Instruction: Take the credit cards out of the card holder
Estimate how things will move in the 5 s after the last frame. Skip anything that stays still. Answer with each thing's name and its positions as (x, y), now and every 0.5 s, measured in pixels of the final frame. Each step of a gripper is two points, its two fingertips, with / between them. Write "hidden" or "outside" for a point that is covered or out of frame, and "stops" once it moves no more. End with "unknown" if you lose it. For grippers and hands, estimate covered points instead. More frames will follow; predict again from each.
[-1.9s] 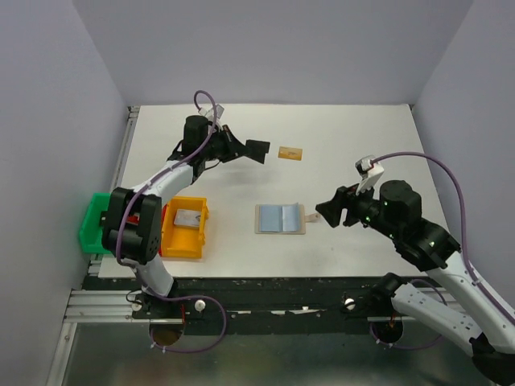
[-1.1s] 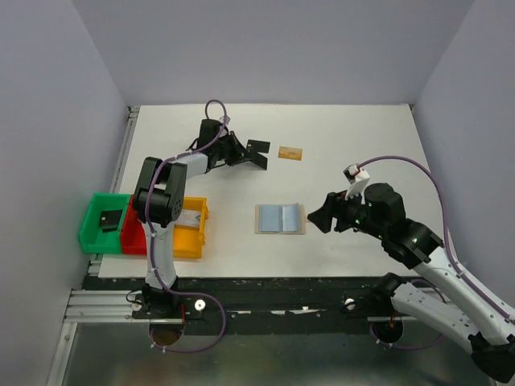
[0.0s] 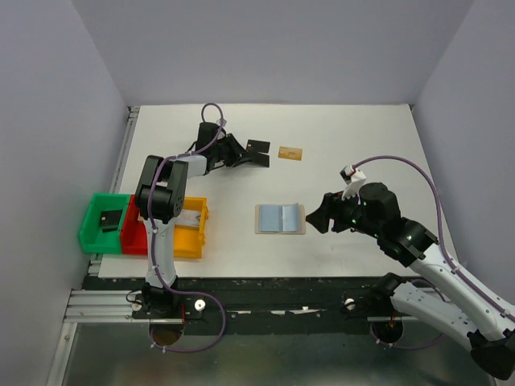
robot's left gripper: (250, 157)/(252, 156) (242, 162)/(249, 158) (217, 151)/(233, 145) (223, 180)/(244, 173) (235, 207)/(254, 202) (244, 209)/(261, 205) (259, 210)/(275, 207) (260, 216)/(276, 213) (264, 217)/(279, 215) (279, 214)/(294, 216) (296, 212)/(310, 219)
robot's right gripper: (307, 217)/(322, 212) (307, 217)/(322, 212) (313, 216)/(337, 215) (309, 220)/(332, 221) (315, 218)/(327, 221) (312, 217)/(313, 217) (313, 217)/(313, 217) (312, 220)/(312, 220) stops

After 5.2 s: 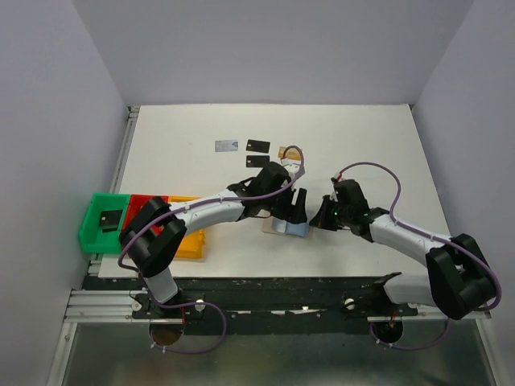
robot's left gripper: (291, 214)/(306, 220) (279, 215)/(296, 221) (278, 217)/(296, 223) (280, 217)/(298, 223) (275, 215)/(294, 220) (263, 208)/(283, 212) (278, 214)/(295, 219) (284, 215)/(301, 222) (282, 217)/(299, 224) (273, 210)/(291, 215) (259, 205)/(279, 209)

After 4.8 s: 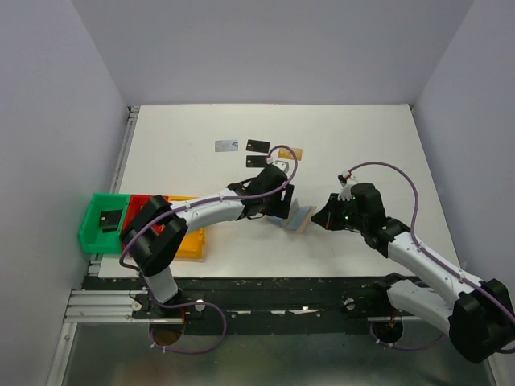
robot's left gripper: (268, 207)/(287, 211) (253, 206)/(272, 208) (265, 198)/(281, 200) (278, 199)/(281, 199) (281, 203)/(283, 204) (281, 211)/(281, 211) (280, 211)/(280, 211) stops
robot's right gripper: (313, 218)/(313, 218) (321, 222)/(322, 222) (321, 210)/(328, 210) (296, 213)/(299, 214) (292, 218)/(297, 220) (291, 217)/(295, 219) (291, 211)/(297, 213) (289, 215)/(294, 218) stops

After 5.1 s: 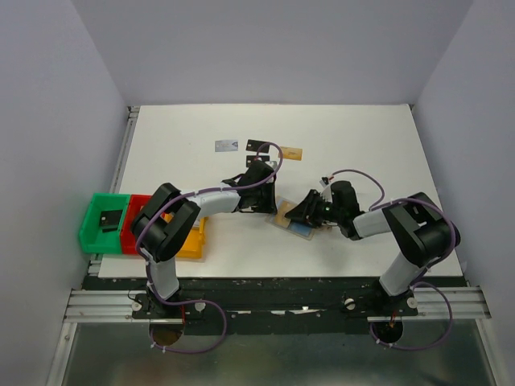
gold credit card: (284, 214) (284, 214) (282, 213) (278, 215) stops
robot's left gripper: (277, 212)/(277, 212) (272, 208)/(274, 208) (271, 209)/(271, 209) (266, 215)/(266, 215) (260, 217)/(260, 217) (263, 210)/(263, 210) stops
robot's right gripper: (286, 215)/(290, 219) (286, 215)/(290, 219) (285, 215)/(289, 218) (281, 215)/(284, 217) (281, 216)/(285, 219) (281, 208)/(285, 211) (280, 212)/(284, 215) (278, 214)/(283, 217) (277, 213)/(281, 216) (272, 215)/(275, 219) (273, 216)/(277, 219)

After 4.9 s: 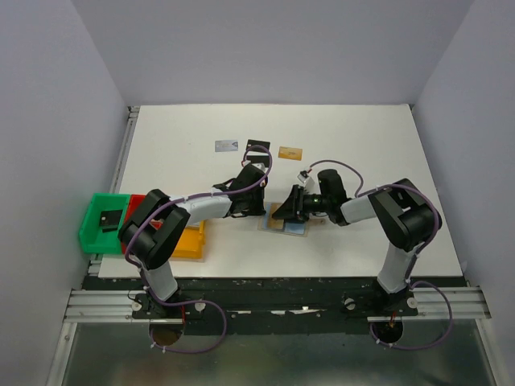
gold credit card: (277, 216) (280, 216) (284, 216) (286, 216) (293, 216) (313, 207) (310, 216) (306, 228) (303, 236) (302, 234) (299, 206)
robot's left gripper: (264, 213)/(264, 213) (265, 213)/(265, 213) (265, 213)/(265, 213) (265, 213)/(265, 213) (265, 212)/(265, 212) (261, 202)/(280, 202) (273, 176)/(284, 184) (292, 209)/(288, 224) (293, 220)/(291, 230) (293, 228)/(293, 228) (291, 213)/(291, 213)
robot's right gripper: (272, 216)/(276, 220) (275, 217)/(280, 220) (280, 217)/(284, 219) (285, 218)/(286, 218) (294, 219)/(294, 219) (315, 211)/(315, 211) (305, 224)/(305, 224) (306, 241)/(306, 241) (305, 239)/(305, 239) (306, 239)/(306, 239) (312, 228)/(323, 214)

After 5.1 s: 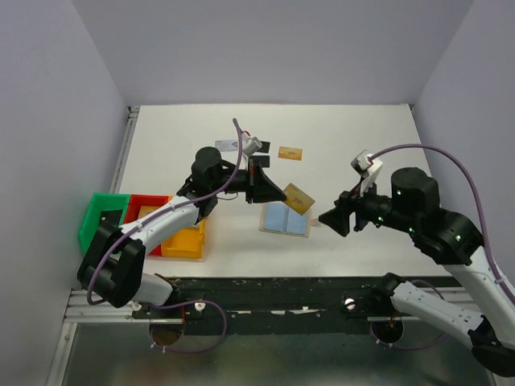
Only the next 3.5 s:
gold credit card: (298, 199) (290, 164) (284, 163) (286, 165) (291, 167) (293, 170) stops
robot's left gripper: (287, 197)/(287, 197) (282, 163)/(282, 163) (278, 163)/(278, 163) (283, 163)/(283, 163) (285, 166)/(285, 166) (283, 171)/(287, 169) (248, 164)/(266, 154) (200, 205)/(223, 195)
robot's right gripper: (320, 217)/(334, 204) (333, 210)/(352, 205) (334, 206)/(352, 203) (330, 207)/(348, 204) stops

